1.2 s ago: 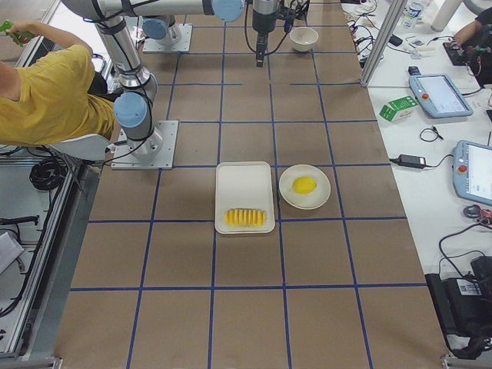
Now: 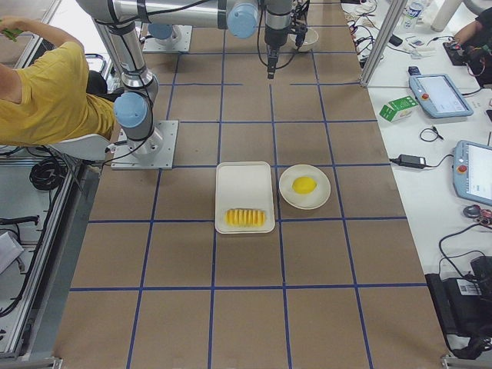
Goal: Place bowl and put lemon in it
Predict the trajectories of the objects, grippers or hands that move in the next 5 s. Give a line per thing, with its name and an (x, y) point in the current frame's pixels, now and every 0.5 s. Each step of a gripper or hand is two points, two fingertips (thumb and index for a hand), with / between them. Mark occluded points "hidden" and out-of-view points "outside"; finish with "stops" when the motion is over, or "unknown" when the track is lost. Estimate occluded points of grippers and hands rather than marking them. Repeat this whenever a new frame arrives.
yellow lemon: (304, 185) (304, 185) (304, 185) (304, 185) (303, 185) (302, 180) (301, 172) (300, 162) (295, 135) (291, 108) (286, 93)
left gripper (near arm): (271, 78)/(271, 72) (285, 109)/(284, 101) (296, 137)/(295, 127) (301, 161)/(300, 149) (307, 185)/(304, 172) (309, 190)/(306, 177) (308, 181)/(305, 168) (306, 171)/(304, 158) (301, 144)/(299, 132) (295, 118)/(295, 106) (290, 103)/(289, 91)
right gripper (far arm): outside outside (302, 30)/(302, 25) (301, 32)/(301, 27) (300, 34)/(300, 30) (299, 36)/(299, 32) (298, 38)/(298, 34) (296, 40)/(296, 36) (288, 48)/(288, 44) (280, 56)/(280, 52) (278, 58)/(278, 54)
hand of person in yellow shirt: (6, 30)/(2, 28) outside outside outside (13, 26)/(9, 20) outside outside outside outside (107, 78)/(112, 75) (105, 78)/(111, 75)

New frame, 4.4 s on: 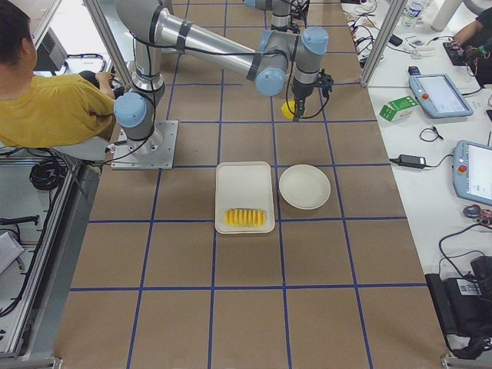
yellow lemon: (291, 110) (287, 95) (282, 79) (278, 68) (275, 62) (274, 68) (273, 71) stops
left gripper (near arm): (296, 120)/(295, 108) (290, 105)/(290, 93) (285, 89)/(285, 78) (280, 78)/(280, 67) (277, 72)/(277, 62) (276, 76)/(276, 67) (276, 79)/(276, 69) (277, 79)/(277, 70) (278, 79)/(277, 70) (277, 73)/(277, 65) (270, 72)/(270, 64)
right gripper (far arm): (280, 55)/(280, 52) (278, 58)/(278, 53) (276, 60)/(276, 55) (275, 55)/(275, 49) (275, 43)/(275, 38) outside outside outside outside outside outside
hand of person in yellow shirt: (107, 78)/(112, 75) (105, 78)/(111, 75) (104, 78)/(110, 74) (103, 78)/(110, 74) outside outside (103, 79)/(110, 85) stops

